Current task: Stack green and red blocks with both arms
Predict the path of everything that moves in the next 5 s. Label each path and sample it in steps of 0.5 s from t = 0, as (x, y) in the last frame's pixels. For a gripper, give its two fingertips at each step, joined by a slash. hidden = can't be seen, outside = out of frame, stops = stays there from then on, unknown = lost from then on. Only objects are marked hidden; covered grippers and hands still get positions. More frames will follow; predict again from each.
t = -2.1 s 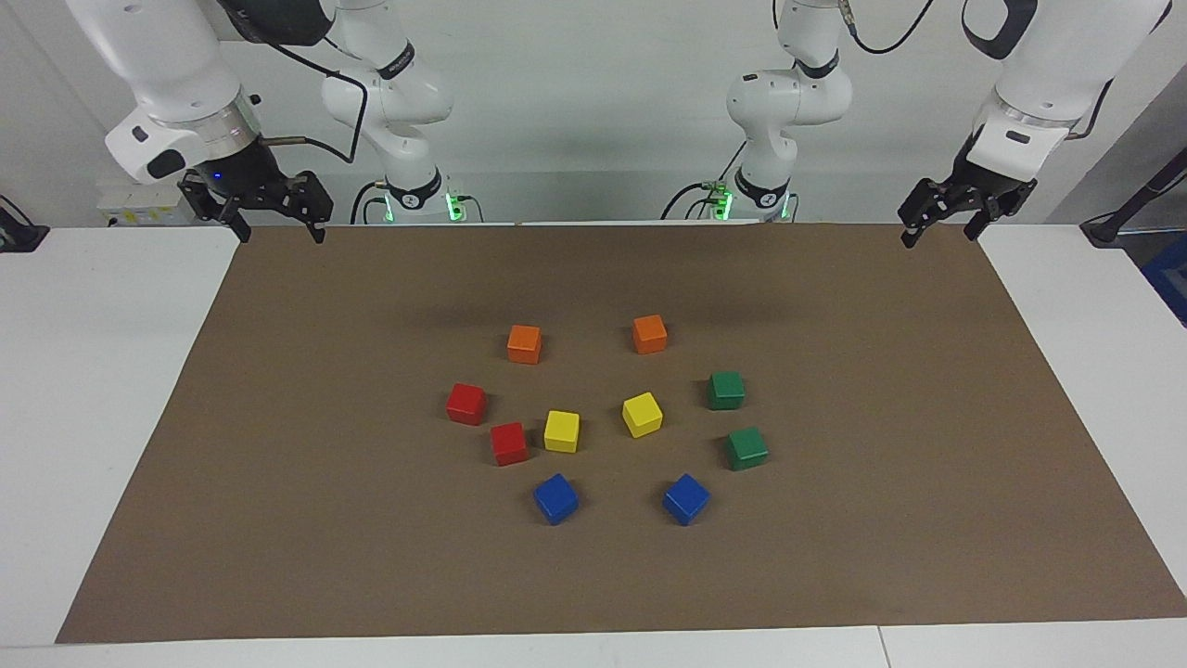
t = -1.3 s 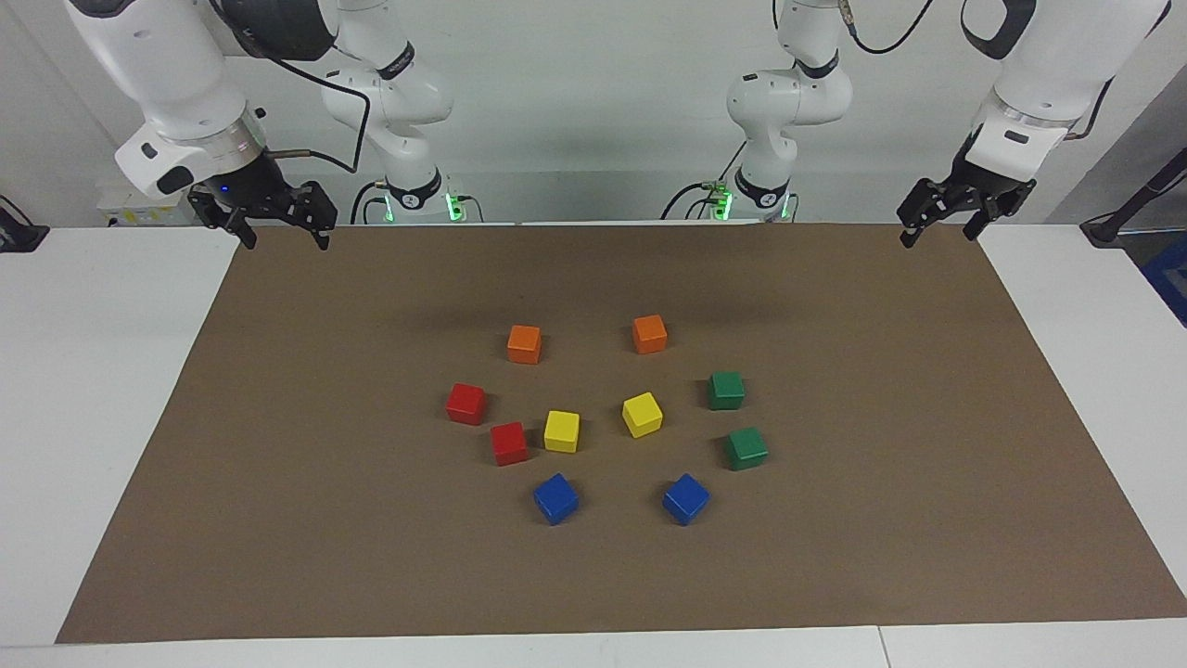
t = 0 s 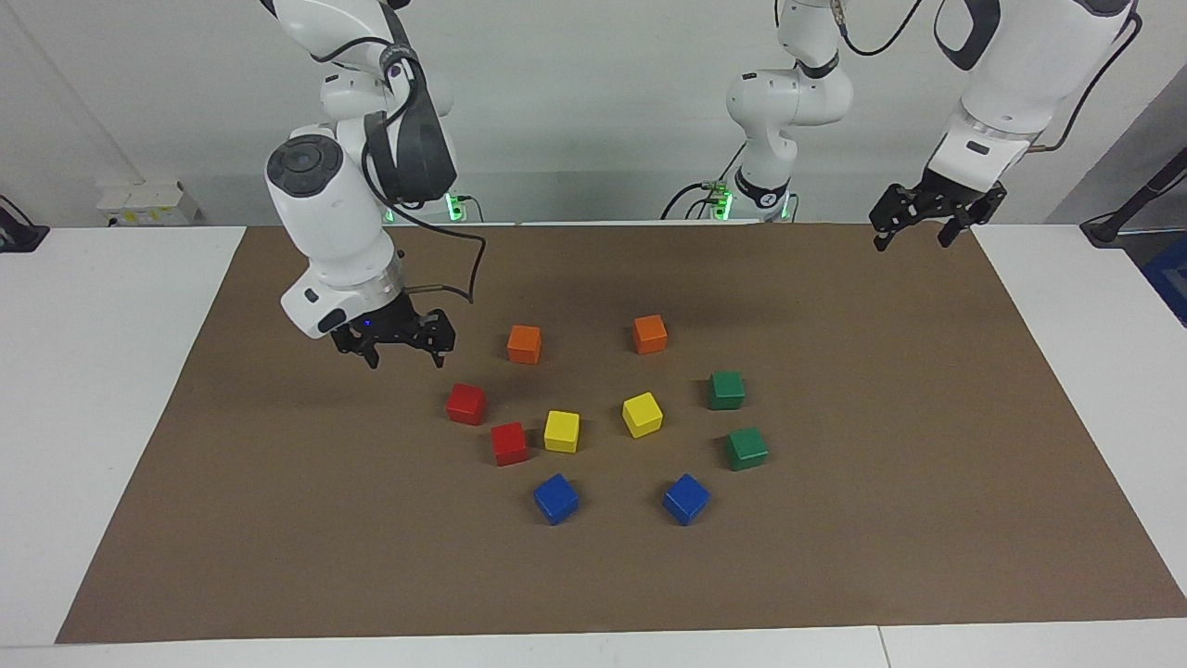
red block: (466, 403) (466, 403) (466, 403) (466, 403) (466, 403) (466, 403) (466, 403) (465, 403) (461, 406) (353, 409) (295, 412)
green block: (725, 390) (725, 390) (725, 390) (725, 390) (725, 390) (725, 390) (725, 390) (731, 393) (780, 384) (908, 355) (936, 352)
robot's left gripper: (853, 253)/(912, 250) (815, 260)/(871, 256) (756, 292)/(810, 292) (721, 344)/(772, 344) (707, 379)/(755, 378) (698, 395)/(746, 393) (698, 397)/(739, 397) (711, 400)/(739, 399) (790, 381)/(819, 378) (892, 359)/(922, 359) (920, 359)/(948, 359)
robot's right gripper: (393, 372)/(451, 373) (421, 390)/(473, 395) (445, 407)/(494, 414) (442, 411)/(491, 418) (434, 411)/(481, 420) (431, 409)/(476, 418) (433, 403)/(477, 413) (436, 406)/(480, 415) (445, 408)/(473, 414) (329, 417)/(361, 418) (277, 416)/(310, 415)

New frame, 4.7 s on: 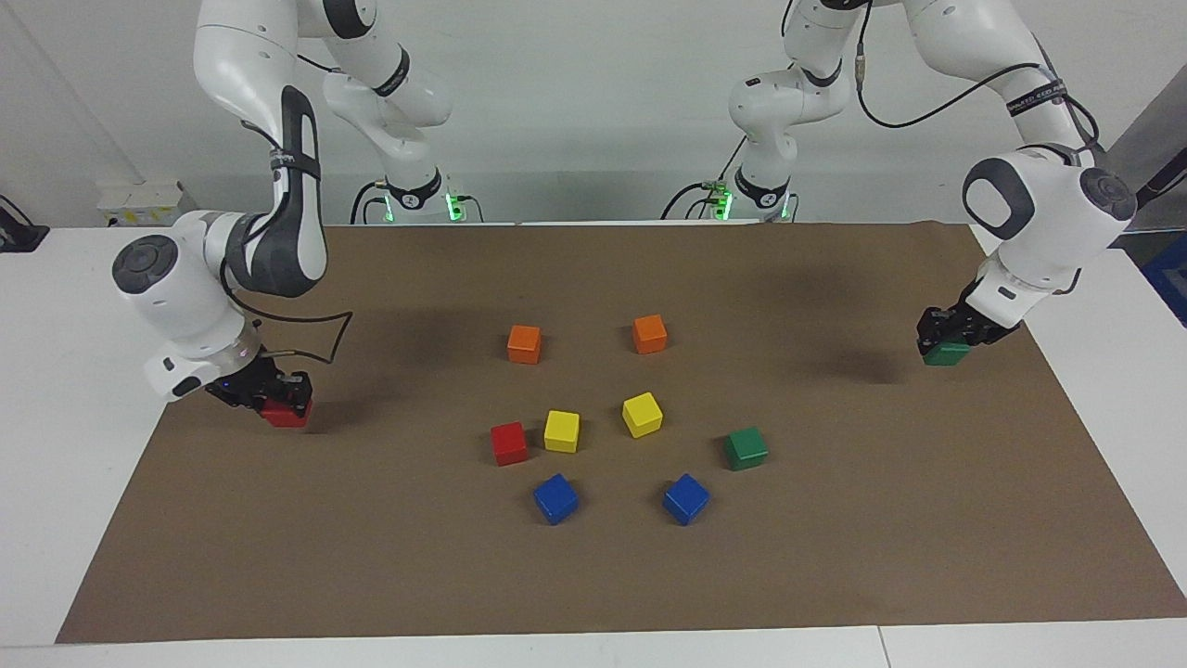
red block: (284, 410) (303, 414) (320, 420) stops
green block: (944, 349) (931, 355) (920, 358) stops
robot's left gripper: (924, 352)/(953, 352) (910, 361)/(938, 362) (905, 362)/(932, 361) (905, 362)/(931, 361) (903, 364)/(929, 363) (902, 365)/(929, 364) (917, 367)/(965, 366) (897, 372)/(953, 372) (790, 404)/(844, 399) (733, 442)/(785, 436) (728, 455)/(778, 448)
robot's right gripper: (269, 414)/(301, 414) (289, 419)/(321, 416) (304, 426)/(337, 422) (299, 426)/(331, 421) (300, 426)/(331, 421) (298, 427)/(330, 422) (294, 427)/(334, 421) (278, 421)/(333, 413) (276, 397)/(340, 384) (292, 390)/(356, 376) (348, 382)/(413, 375)

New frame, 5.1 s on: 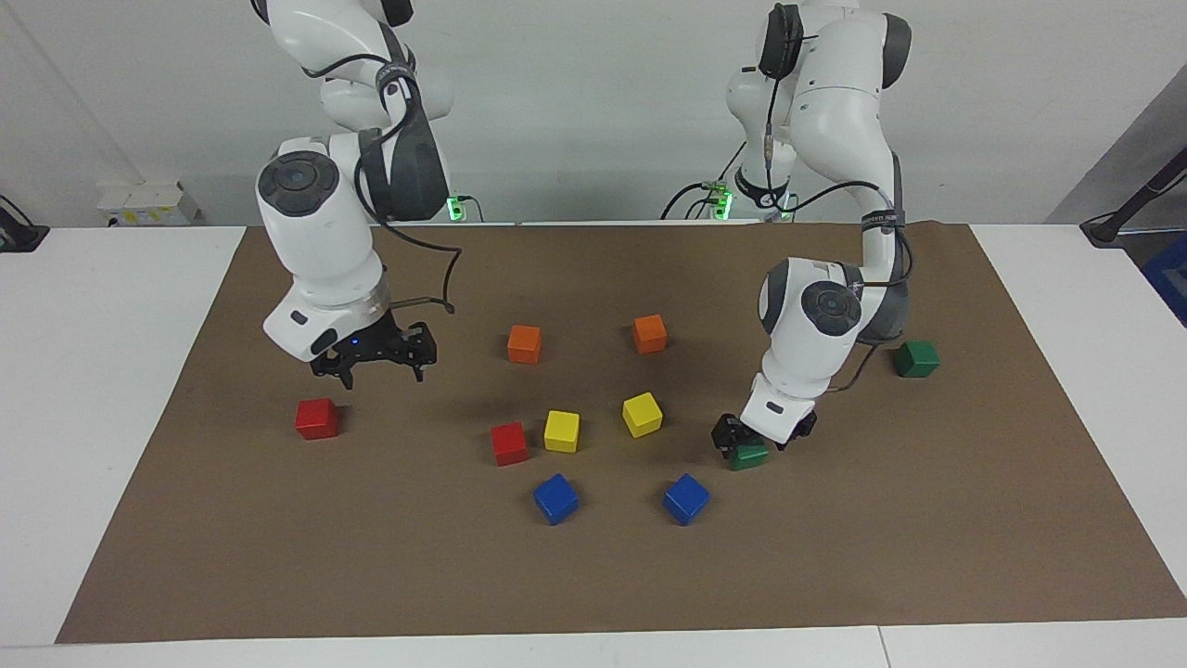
red block: (508, 443) (508, 443) (508, 443) (508, 443) (508, 443) (508, 443) (508, 443) (481, 433) (429, 417) (334, 353) (278, 395)
green block: (746, 449) (746, 449) (749, 449) (798, 429) (878, 389) (940, 353) (952, 344) (942, 344) (937, 343) stops
robot's left gripper: (728, 456)/(777, 448) (718, 458)/(765, 450) (737, 460)/(766, 456) (794, 441)/(823, 434) (882, 383)/(913, 380) (929, 351)/(960, 351) (934, 352)/(963, 352) (928, 349)/(956, 349) stops
robot's right gripper: (357, 386)/(421, 379) (437, 420)/(500, 415) (448, 429)/(509, 424) (467, 437)/(526, 431) (478, 445)/(534, 437) (480, 448)/(534, 440) (481, 449)/(534, 441) (476, 442)/(508, 436) (361, 394)/(396, 391) (320, 350)/(355, 349) (265, 396)/(299, 392)

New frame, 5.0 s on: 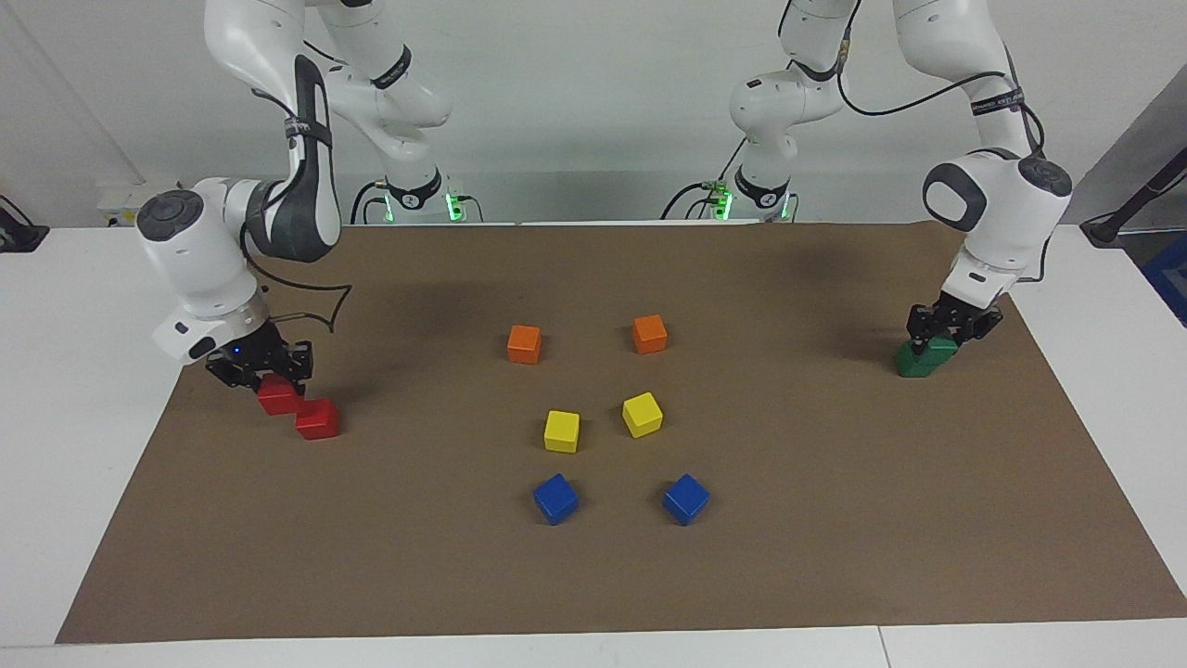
red block: (278, 395) (281, 399) (290, 395) (294, 395) (297, 400) (297, 406) stops
robot's left gripper: (921, 352)/(950, 352) (914, 349)/(962, 348) (940, 338)/(993, 339) (959, 318)/(1016, 319) (937, 302)/(992, 298) (931, 279)/(987, 276) (935, 253)/(994, 250) (926, 254)/(984, 250) stops
robot's right gripper: (266, 395)/(300, 391) (268, 402)/(302, 398) (280, 394)/(314, 390) (279, 395)/(313, 391) (283, 401)/(317, 397) (282, 406)/(315, 402) (284, 409)/(317, 405) (286, 411)/(319, 407) (287, 411)/(320, 407) (288, 412)/(320, 408) (276, 410)/(332, 403)

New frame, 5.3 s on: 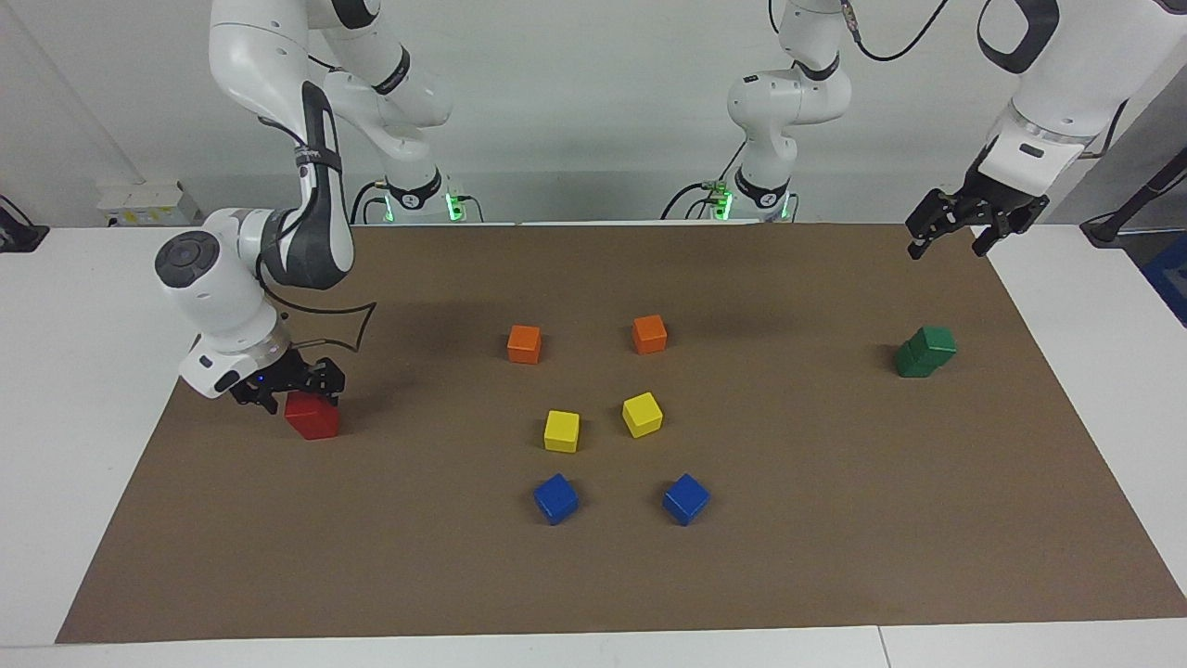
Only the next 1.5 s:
robot's right gripper: (276, 410)/(332, 403) (268, 393)/(326, 386) (259, 302)/(323, 294) (261, 258)/(326, 250)

